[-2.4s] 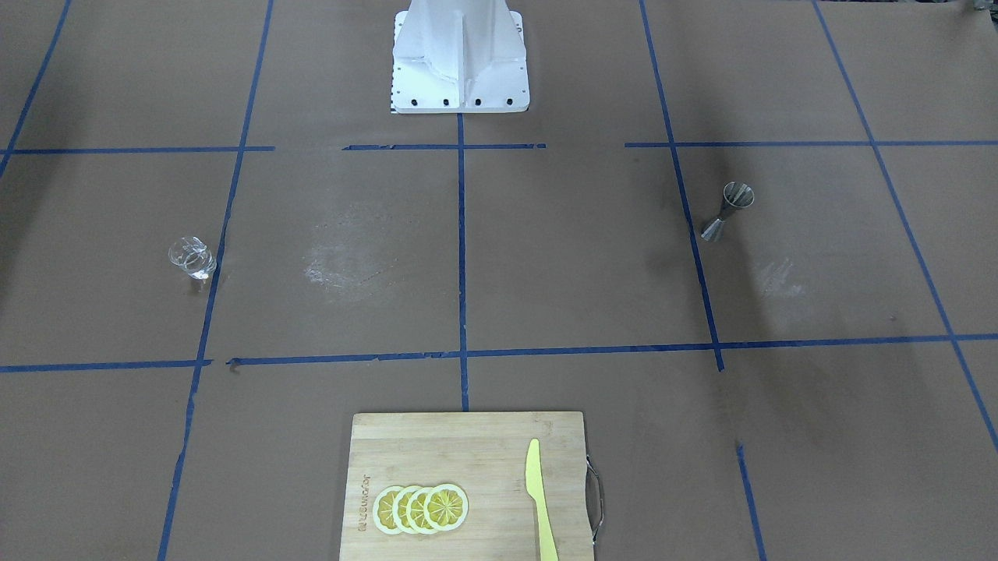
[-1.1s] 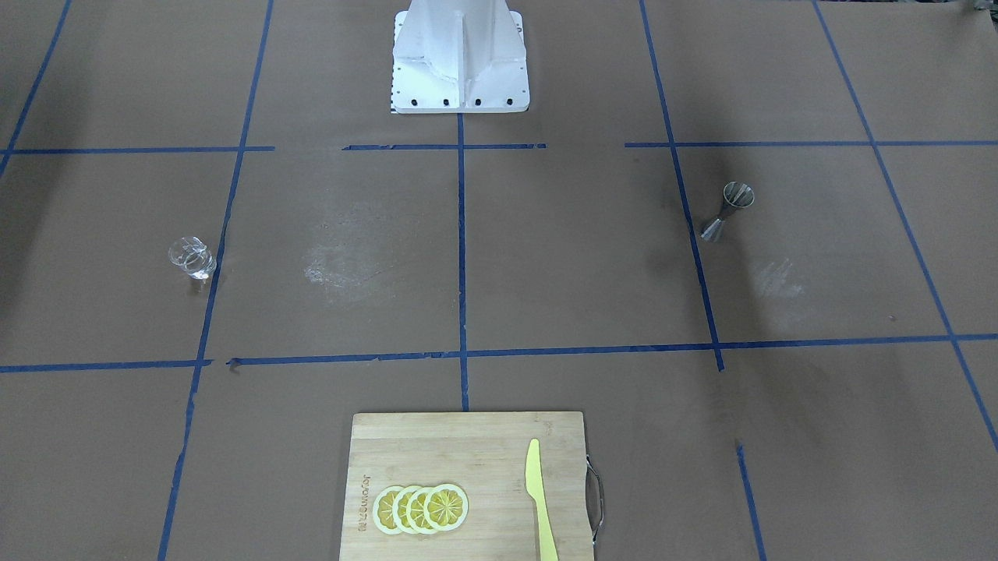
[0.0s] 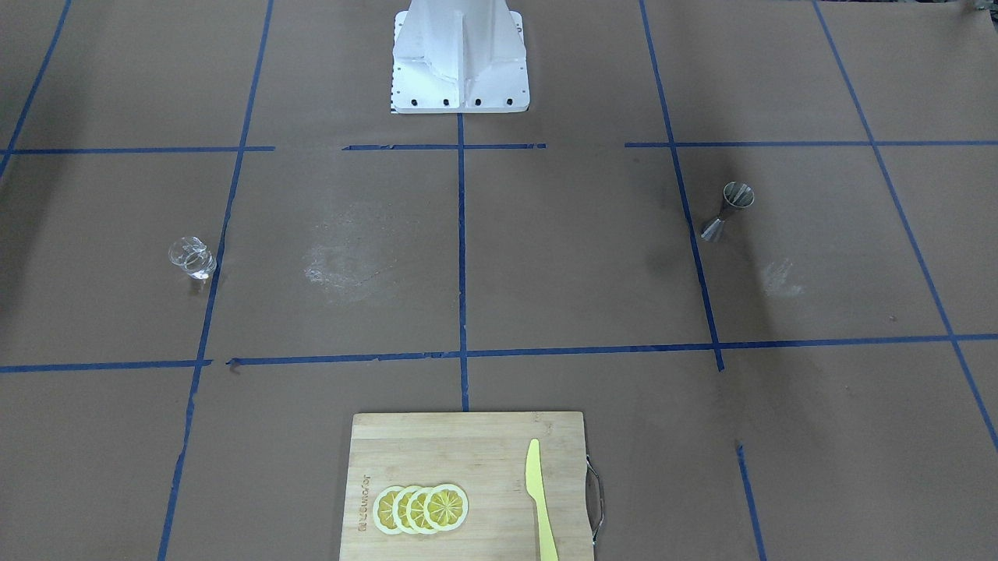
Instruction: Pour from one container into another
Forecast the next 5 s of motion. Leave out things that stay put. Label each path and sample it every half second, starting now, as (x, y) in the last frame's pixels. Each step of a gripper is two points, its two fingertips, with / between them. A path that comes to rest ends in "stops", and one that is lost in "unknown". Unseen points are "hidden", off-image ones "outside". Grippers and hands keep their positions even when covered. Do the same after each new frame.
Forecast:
robot's left gripper: outside outside/(948, 182) (970, 209)/(903, 195) outside/(941, 201) outside/(975, 169) outside/(947, 160) (936, 171)/(881, 164) (865, 180)/(804, 174) (808, 189)/(751, 182) (773, 193)/(718, 186) (767, 194)/(713, 188)

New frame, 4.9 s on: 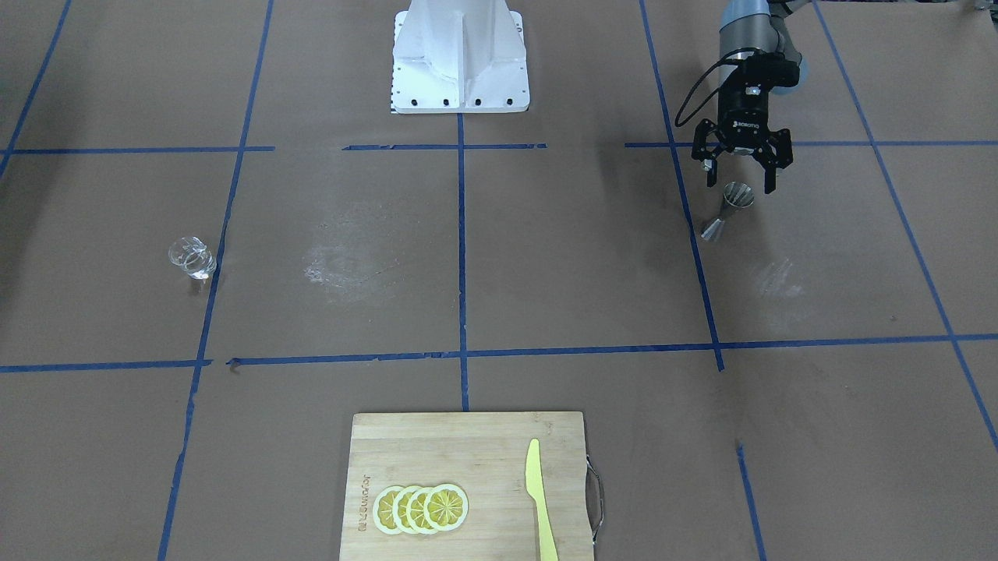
robot's left gripper: (768, 193)/(714, 187) (753, 199)/(700, 193) (751, 202)/(698, 196) (748, 203)/(695, 197) (746, 206)/(693, 200) (751, 211)/(698, 205) (750, 217)/(698, 211) (746, 223)/(700, 217) (739, 225)/(701, 220) stops

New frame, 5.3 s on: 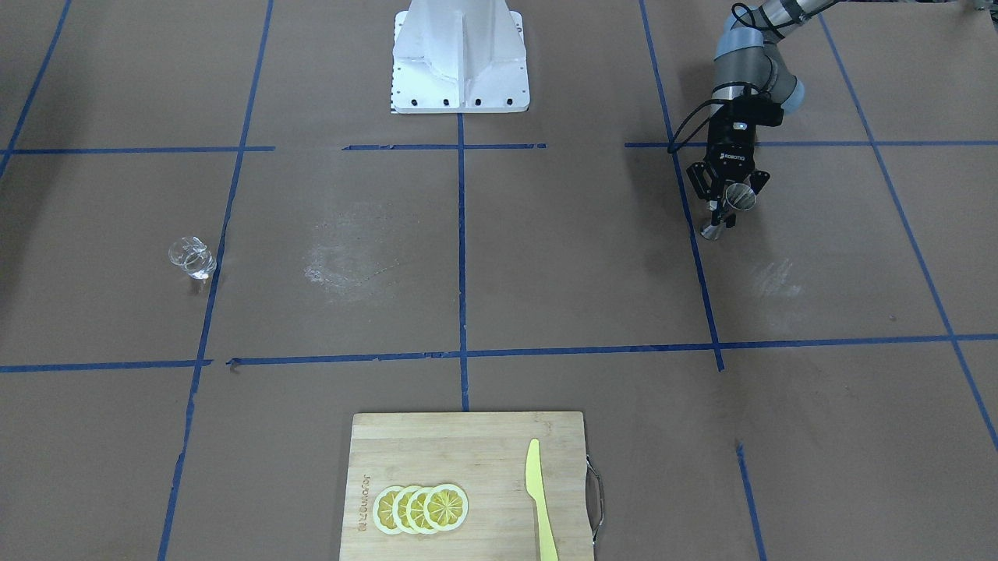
steel jigger: (728, 210) (720, 206) (711, 201) (702, 197) (628, 197) (548, 199) (478, 197) (438, 194) (429, 196) stops
robot's left gripper: (729, 228)/(717, 226) (727, 224)/(716, 223) (718, 213)/(706, 210) (697, 218)/(685, 212) (624, 226)/(616, 218) (526, 217)/(524, 206) (469, 216)/(467, 204) (428, 211)/(426, 200) stops
robot's right gripper: outside outside outside outside outside outside outside outside outside outside (72, 187)/(11, 186)

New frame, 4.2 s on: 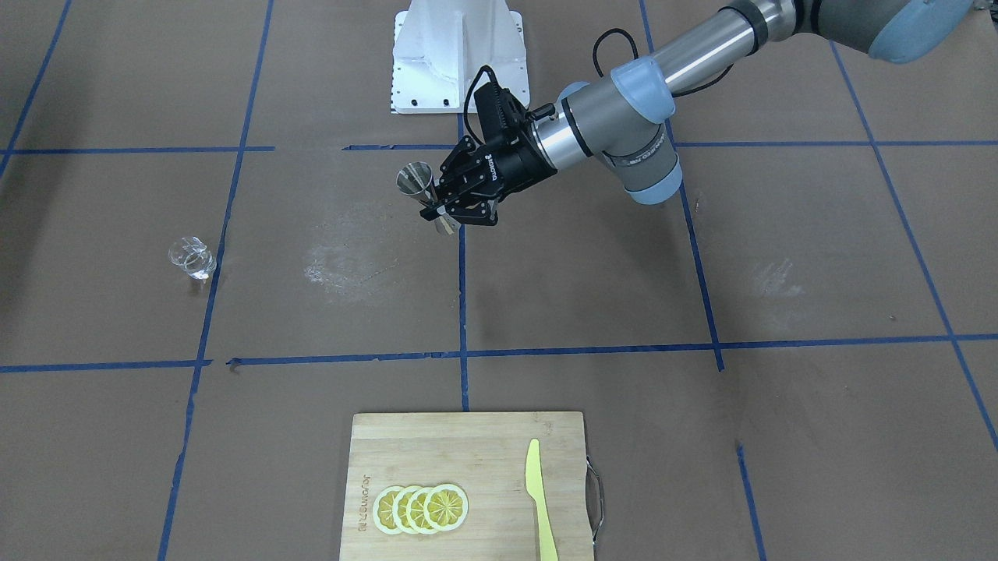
robot's left gripper: (422, 215)/(421, 204) (425, 215)/(423, 204) (426, 215)/(424, 204) (428, 217)/(427, 206) (430, 218)/(428, 207) (431, 218)/(429, 207) (434, 218)/(432, 207) (439, 218)/(437, 207) stops
robot's right gripper: outside outside (111, 183)/(51, 179) (169, 195)/(110, 189) (184, 211)/(125, 208) (201, 214)/(143, 212) (211, 210)/(153, 210) (210, 215)/(153, 215) (223, 236)/(168, 235) (226, 247)/(172, 246) (235, 252)/(182, 250)

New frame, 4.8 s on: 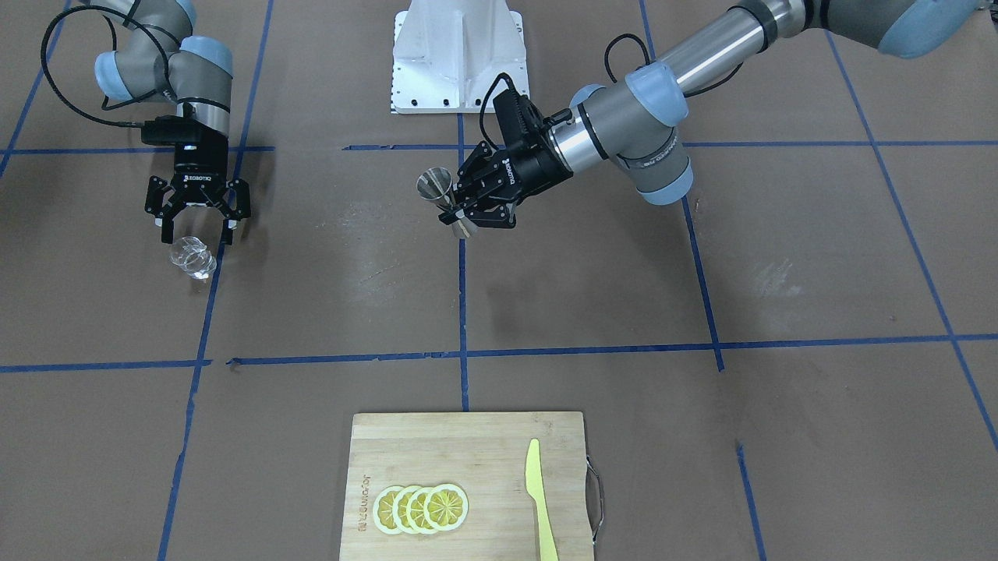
small clear glass cup: (192, 257) (192, 257) (192, 257) (189, 257) (187, 257) (188, 256) (189, 256) (191, 252) (199, 245) (240, 227) (282, 209)
robot's right gripper: (229, 249)/(175, 247) (236, 255)/(182, 253) (220, 265)/(166, 261) (217, 268)/(164, 264) (212, 273)/(171, 270) (208, 275)/(178, 273) (210, 273)/(181, 271) (210, 271)/(178, 269) (228, 266)/(196, 266) (285, 256)/(252, 259) (323, 235)/(287, 240)

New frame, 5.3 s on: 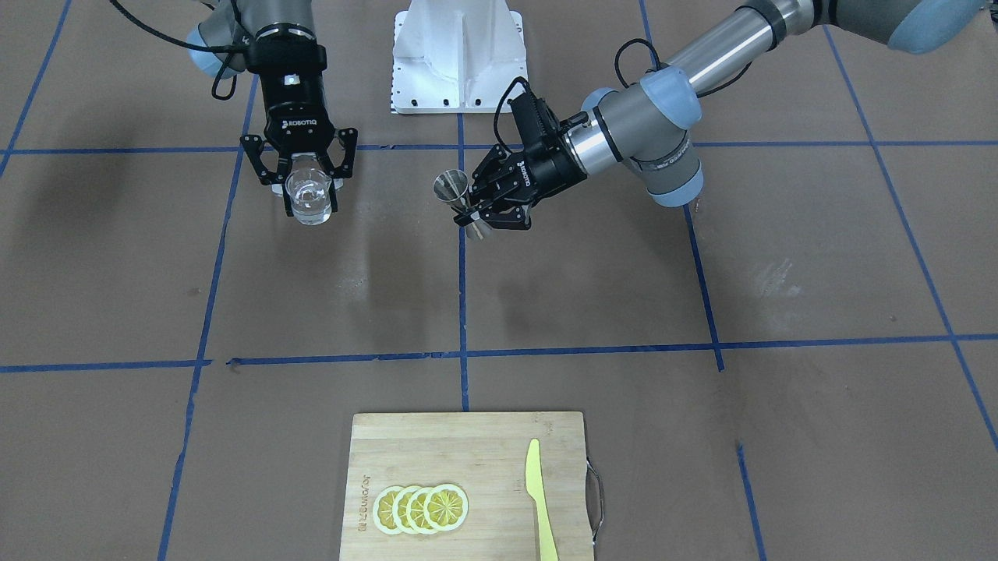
steel jigger: (458, 201) (448, 199) (439, 197) (433, 196) (428, 194) stops
small clear glass cup: (310, 196) (318, 199) (322, 199) (320, 192) (319, 187) (327, 183) (352, 170) (365, 163) stops
robot's left gripper: (456, 222)/(454, 211) (451, 220)/(448, 210) (436, 218)/(433, 207) (429, 216)/(427, 205) (426, 214)/(423, 203) stops
robot's right gripper: (344, 211)/(306, 215) (368, 210)/(329, 211) (338, 227)/(299, 227) (337, 217)/(297, 216) (338, 214)/(300, 212) (355, 210)/(317, 206) (369, 199)/(334, 194) (380, 191)/(347, 185) stops

